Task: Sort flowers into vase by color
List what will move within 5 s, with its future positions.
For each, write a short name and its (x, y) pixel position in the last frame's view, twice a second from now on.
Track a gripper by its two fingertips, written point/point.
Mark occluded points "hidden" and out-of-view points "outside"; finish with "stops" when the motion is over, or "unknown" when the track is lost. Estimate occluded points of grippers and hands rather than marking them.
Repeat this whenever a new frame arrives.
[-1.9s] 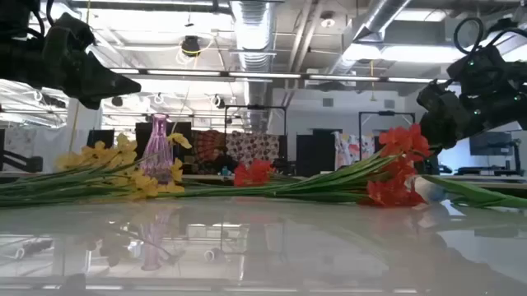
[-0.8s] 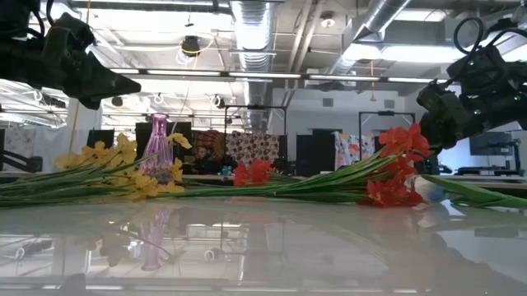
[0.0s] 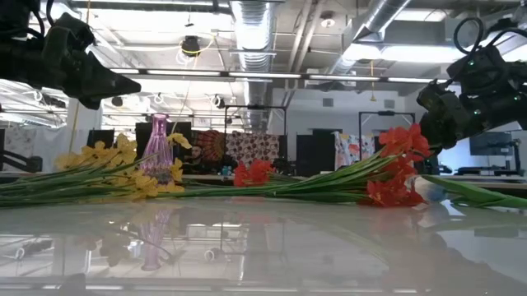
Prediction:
small red flower bunch: (268, 176) (268, 176) (268, 176) (268, 176) (268, 176) (268, 176) (284, 166) hidden (179, 25) (179, 26) (178, 30)
robot's left gripper: (138, 89)/(138, 89) (140, 93)/(140, 93) (142, 82)/(142, 82) (142, 67)/(142, 67) (138, 74)/(138, 74) (140, 92)/(138, 82) (139, 109)/(137, 98) (134, 118)/(132, 108) (123, 125)/(120, 113) stops
robot's right gripper: (389, 149)/(389, 150) (389, 149)/(389, 150) (379, 135)/(380, 138) (329, 36)/(329, 40) (314, 143)/(318, 147) (305, 187)/(310, 187) (321, 183)/(321, 183) (244, 33)/(244, 34) (185, 2)/(185, 3) (179, 31)/(180, 32) (173, 51)/(174, 52)

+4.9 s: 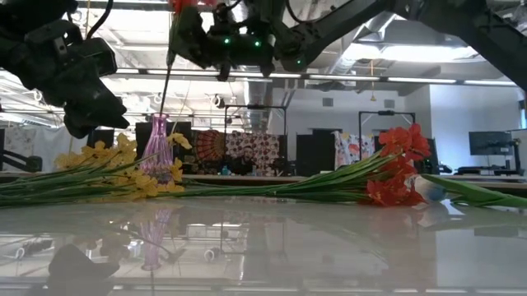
small red flower bunch: (179, 26) (174, 47) (174, 69) (176, 75) stops
large red flower bunch: (362, 175) (362, 175) (362, 175) (362, 175) (362, 175) (374, 181) (391, 141) (388, 71) (390, 123) (398, 169) (389, 169)
orange tulip: (333, 193) (333, 193) (333, 193) (333, 193) (333, 193) (341, 193) (352, 166) (348, 172) (342, 194) stops
robot's right gripper: (174, 48)/(175, 48) (169, 67)/(175, 73) (205, 76)/(213, 92) (287, 70)/(290, 100) (299, 126)/(310, 140) (332, 188)/(343, 188) (353, 168)/(354, 169) (344, 28)/(344, 33) (318, 71)/(323, 107) (297, 113)/(261, 105) (291, 195)/(254, 186)

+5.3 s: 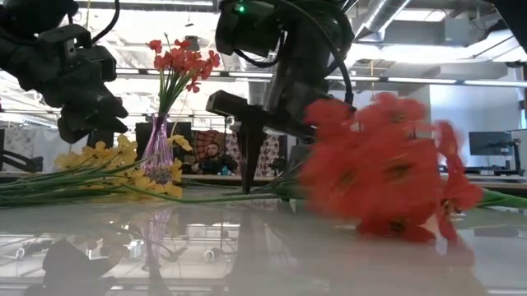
large red flower bunch: (375, 171) (365, 173) hidden hidden (159, 25) (164, 21) (167, 29) (170, 40) (172, 46) (175, 46) (177, 45)
orange tulip: (344, 196) (346, 196) (361, 196) (371, 197) stops
pink glass vase: (158, 153) (158, 153) (158, 153) (158, 153) (158, 153) (158, 153) (162, 153) (167, 154) (171, 154) (174, 154) (176, 155)
robot's left gripper: (123, 129)/(123, 117) (123, 130)/(123, 118) (124, 129)/(123, 117) (128, 131)/(127, 124) (134, 78)/(132, 70) (131, 69)/(130, 65) stops
robot's right gripper: (283, 203)/(245, 193) (282, 205)/(252, 198) (284, 112)/(282, 112) outside (153, 24)/(154, 25) (160, 55)/(161, 56) (166, 61)/(167, 61) (167, 74)/(168, 75) (171, 104)/(172, 104) (165, 109)/(179, 110) (167, 105)/(183, 107)

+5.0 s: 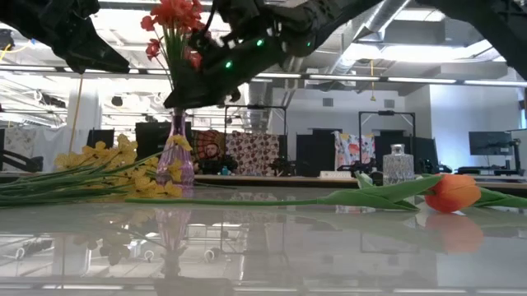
small red flower bunch: (183, 74) (184, 75) (188, 76) (188, 76) (191, 76) stops
large red flower bunch: (177, 45) (176, 41) (172, 38) (170, 40) (178, 56) stops
robot's left gripper: (130, 71)/(129, 67) (130, 71)/(129, 67) (130, 72)/(130, 68) (130, 72)/(130, 68) (130, 72)/(130, 68) (130, 72)/(130, 68) (130, 72)/(130, 68) (133, 87)/(131, 82) (132, 90)/(128, 85) (131, 88)/(126, 82) (129, 88)/(122, 81)
robot's right gripper: (167, 105)/(183, 107) (173, 76)/(187, 83) (171, 43)/(189, 50) (180, 46)/(181, 47) (184, 66)/(187, 67) (196, 66)/(207, 76) (322, 36)/(329, 69) (325, 46)/(323, 85) (285, 123)/(352, 145) (274, 159)/(326, 178) (266, 144)/(316, 159)

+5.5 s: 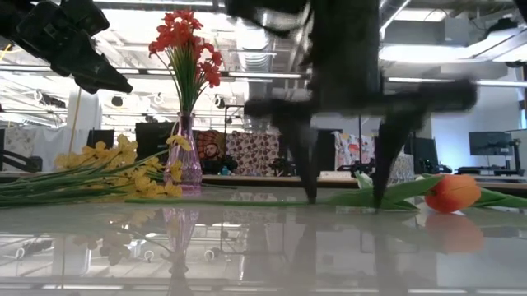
small red flower bunch: (194, 75) (194, 75) (194, 75) (194, 75) (194, 75) (194, 75) (194, 75) (194, 75) (194, 75) (188, 76) (165, 79)
large red flower bunch: (179, 57) (179, 57) (179, 57) (179, 57) (179, 57) (179, 57) (179, 57) (179, 57) (179, 57) (171, 59) (146, 66)
orange tulip: (371, 197) (346, 196) (322, 166) (284, 112) (244, 53) (226, 23) (223, 25) (217, 28) (217, 26) (214, 28) (218, 32)
pink glass vase: (184, 155) (184, 155) (184, 155) (184, 155) (184, 155) (184, 155) (184, 155) (184, 155) (184, 155) (175, 155) (141, 155)
robot's left gripper: (130, 90)/(125, 85) (130, 90)/(125, 84) (131, 90)/(127, 85) (132, 89)/(129, 83) (141, 79)/(144, 72) (137, 81)/(143, 73) (137, 82)/(143, 73) (137, 83)/(143, 74) (137, 84)/(143, 75) stops
robot's right gripper: (314, 197)/(374, 203) (296, 200)/(339, 204) (331, 187)/(333, 187) (275, 19)/(275, 19) outside outside outside (223, 11)/(223, 11) (226, 10)/(226, 10) (219, 19)/(219, 19) (221, 33)/(221, 33)

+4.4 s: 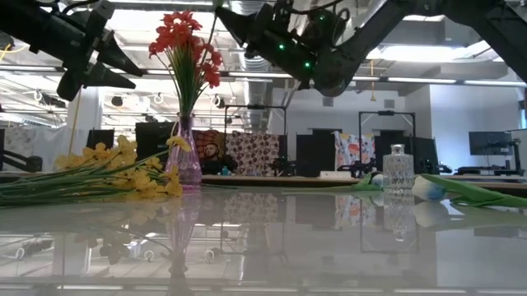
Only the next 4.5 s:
small red flower bunch: (194, 75) (165, 79) (165, 79) (165, 79) (167, 78) (169, 77) (171, 76) stops
large red flower bunch: (178, 57) (146, 66) (146, 66) (146, 66) (147, 65) (149, 64) (151, 63) stops
orange tulip: (213, 26) (218, 33) (217, 27) (217, 27) (208, 24) (199, 22) (190, 19) (189, 20) (188, 18) (178, 23)
pink glass vase: (184, 155) (141, 155) (141, 155) (141, 155) (144, 154) (147, 153) (150, 153) stops
robot's left gripper: (137, 85)/(143, 75) (136, 87)/(142, 77) (128, 110)/(137, 102) (119, 122)/(138, 125) (140, 129)/(157, 129) (153, 132)/(157, 131) (154, 133)/(158, 132) (158, 131)/(161, 129) stops
robot's right gripper: (218, 14)/(218, 14) (220, 36)/(220, 36) (221, 21)/(221, 21) (221, 21)/(221, 21) (220, 22)/(220, 22) (208, 4)/(208, 5) outside (195, 3)/(195, 3) (194, 1)/(194, 1) (180, 22)/(180, 22)

